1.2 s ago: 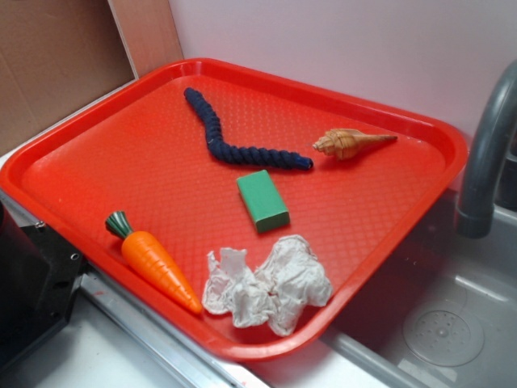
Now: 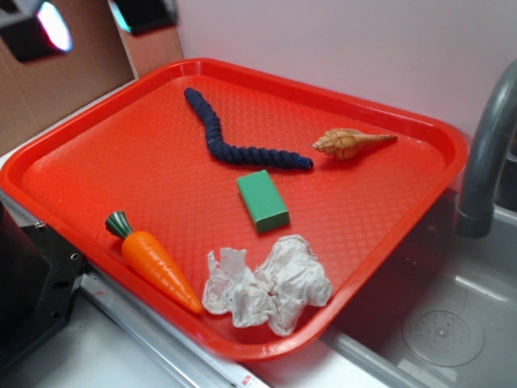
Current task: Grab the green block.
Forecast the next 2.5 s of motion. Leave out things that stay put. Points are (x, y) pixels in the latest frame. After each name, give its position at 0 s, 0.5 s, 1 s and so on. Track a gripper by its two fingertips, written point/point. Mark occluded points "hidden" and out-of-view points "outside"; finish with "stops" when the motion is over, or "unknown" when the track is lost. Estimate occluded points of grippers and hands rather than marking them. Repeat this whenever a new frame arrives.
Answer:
green block: (263, 201) (263, 201) (263, 201) (265, 201) (271, 201) (247, 199)
robot's right gripper: (74, 59)/(158, 34) (178, 126)/(250, 89) (225, 175)/(289, 146) (239, 203)/(299, 181) (251, 205)/(300, 188) (229, 158)/(282, 148)

